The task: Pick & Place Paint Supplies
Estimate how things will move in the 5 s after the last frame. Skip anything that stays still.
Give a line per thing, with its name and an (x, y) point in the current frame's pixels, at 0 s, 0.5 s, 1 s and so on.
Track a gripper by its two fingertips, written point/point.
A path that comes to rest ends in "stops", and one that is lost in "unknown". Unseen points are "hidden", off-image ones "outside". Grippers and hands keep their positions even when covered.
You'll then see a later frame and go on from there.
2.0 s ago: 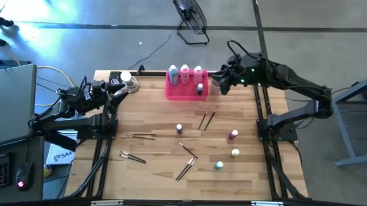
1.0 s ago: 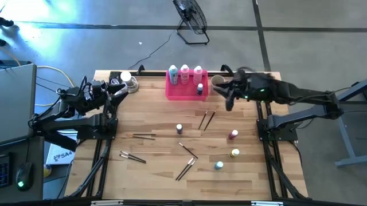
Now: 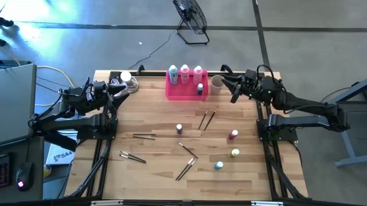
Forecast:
robot's left gripper: (126, 87)/(130, 94) (126, 86)/(129, 93) (126, 86)/(129, 93) (125, 84)/(128, 91) (124, 83)/(128, 89) (121, 80)/(127, 86) stops
robot's right gripper: (222, 79)/(224, 77) (222, 80)/(224, 77) (222, 80)/(224, 77) (220, 83)/(221, 81) (221, 71)/(221, 71) (216, 77)/(216, 77) (213, 99)/(213, 99) (217, 105)/(217, 105) (217, 108)/(217, 108) (216, 107)/(216, 107) (213, 108)/(213, 108)

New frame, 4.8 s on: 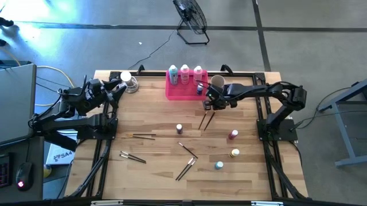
thick black paintbrush: (211, 118) (211, 118) (211, 118) (211, 118) (211, 118) (212, 119) (213, 120) (212, 120) (211, 117) (212, 105) (218, 85)
robot's right gripper: (214, 108)/(214, 108) (214, 108)/(214, 108) (214, 108)/(217, 108) (214, 105)/(219, 106) (214, 107)/(219, 108) (216, 106)/(218, 106) (217, 107)/(217, 107) (215, 106)/(215, 106) (211, 102)/(211, 102) (214, 84)/(214, 84) (227, 62)/(227, 62)

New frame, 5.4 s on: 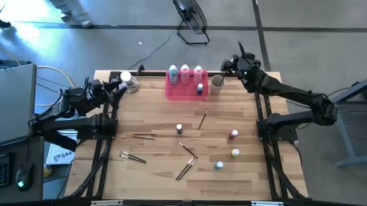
robot's right gripper: (233, 55)/(233, 55) (229, 55)/(229, 55) (224, 59)/(224, 59) (223, 59)/(223, 59) (223, 60)/(223, 60) (223, 65)/(224, 65) (221, 66)/(222, 66) (222, 60)/(225, 60) (226, 52)/(229, 51) (220, 56)/(223, 55) (219, 58)/(222, 57)

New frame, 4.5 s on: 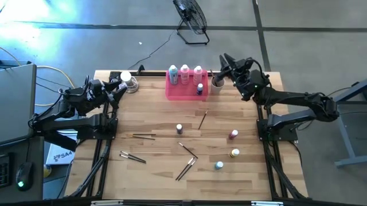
robot's left gripper: (122, 82)/(127, 88) (122, 82)/(127, 88) (122, 82)/(127, 87) (123, 83)/(128, 89) (128, 89)/(130, 97) stops
robot's right gripper: (220, 56)/(223, 55) (219, 58)/(222, 57) (219, 58)/(222, 56) (219, 57)/(222, 55) (218, 57)/(219, 55) (210, 69)/(211, 66) (212, 66)/(212, 65) (208, 68)/(210, 67) (200, 84)/(202, 84) (195, 98)/(198, 98) (203, 102)/(205, 102)

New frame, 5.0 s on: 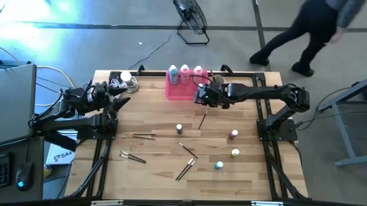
robot's right gripper: (203, 102)/(205, 102) (206, 107)/(209, 107) (206, 108)/(209, 109) (208, 105)/(210, 106) (207, 109)/(209, 110) stops

